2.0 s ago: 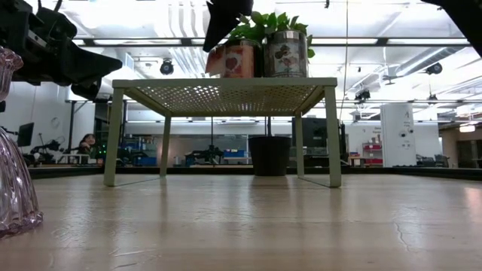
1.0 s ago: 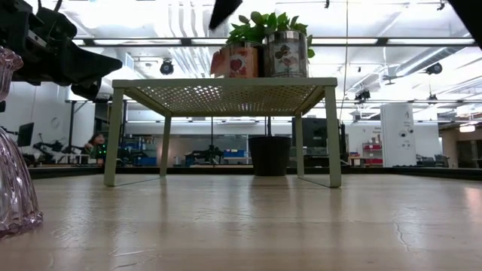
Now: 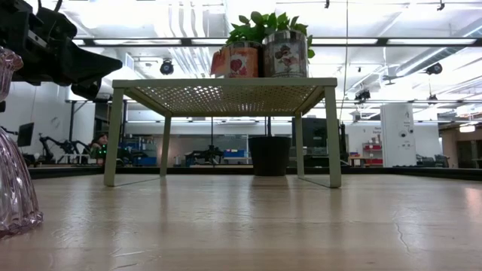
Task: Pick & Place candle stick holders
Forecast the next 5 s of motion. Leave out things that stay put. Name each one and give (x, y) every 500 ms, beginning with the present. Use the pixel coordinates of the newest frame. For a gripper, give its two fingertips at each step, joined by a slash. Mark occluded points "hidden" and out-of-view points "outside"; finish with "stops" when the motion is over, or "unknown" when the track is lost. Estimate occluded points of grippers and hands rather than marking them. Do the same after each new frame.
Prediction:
robot's left gripper: (119, 65)/(118, 64) (119, 65)/(118, 64) (119, 65)/(118, 64) (119, 65)/(118, 64) (119, 65)/(118, 64) (119, 50)/(119, 49) (115, 22)/(114, 21) (134, 15)/outside outside outside outside
robot's right gripper: outside (365, 8)/(365, 8) (376, 47)/(375, 47) (395, 66)/(395, 66) stops

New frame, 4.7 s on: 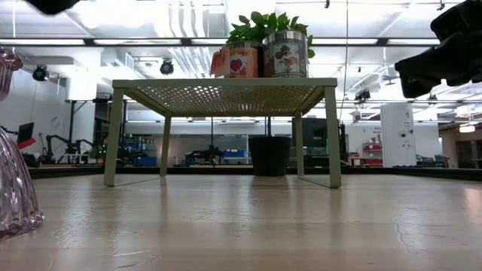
pink ribbed glass candlestick holder: (9, 152) (10, 152) (11, 151) (13, 151) (17, 151) (23, 149) (37, 145) (47, 143) (59, 122) (104, 73) (146, 34)
robot's left gripper: outside outside outside (7, 18)/outside outside (12, 33)/(5, 29) (43, 14)/(43, 14) (69, 9)/(68, 9) (103, 4)/(103, 4) outside outside

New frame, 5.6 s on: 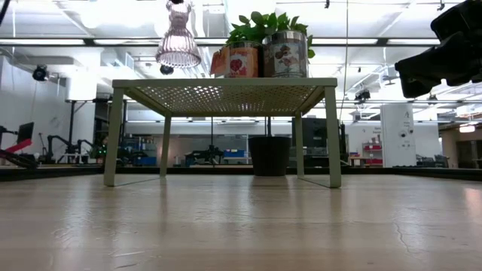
pink ribbed glass candlestick holder: (178, 38) (180, 51) (187, 66) (194, 79) (200, 85) stops
robot's left gripper: outside (179, 21)/(179, 21) (190, 45)/(190, 45) (197, 63)/(197, 63) (203, 66)/(203, 66) (206, 66)/(206, 66) (206, 65)/(208, 68) (203, 53)/(205, 56) (210, 24)/(212, 27) outside outside

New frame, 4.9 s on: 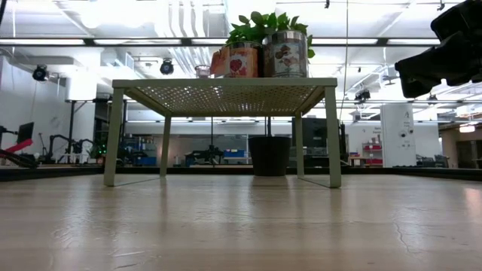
pink ribbed glass candlestick holder: hidden hidden hidden hidden hidden hidden hidden hidden (70, 58) (185, 5) (188, 41)
robot's left gripper: outside outside outside outside outside outside outside outside outside outside (184, 17)/(184, 16)

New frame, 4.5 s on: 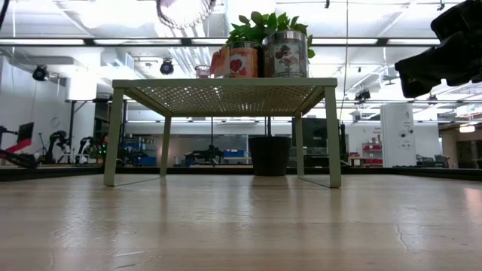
pink ribbed glass candlestick holder: (185, 5) (188, 41) (185, 56) (180, 66) (175, 76) (176, 77) stops
robot's left gripper: outside (184, 17)/(184, 16) (176, 41)/(175, 41) (179, 66)/(178, 66) (178, 65)/(178, 65) (181, 63)/(180, 63) (182, 63)/(181, 63) (187, 52)/(186, 51) (172, 17)/(170, 10) outside outside

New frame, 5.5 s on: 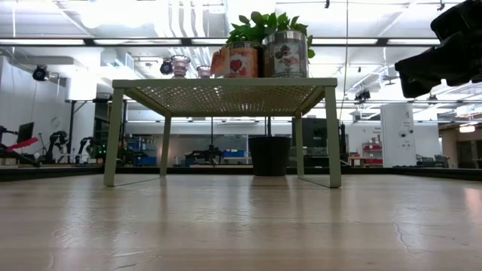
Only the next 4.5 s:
amber ribbed glass candlestick holder: hidden hidden hidden hidden hidden hidden (124, 27) (176, 31) (173, 51) (171, 64)
robot's left gripper: outside outside outside outside outside outside outside (170, 5)/(170, 4) (171, 35)/(170, 35) (171, 48)/(170, 48)

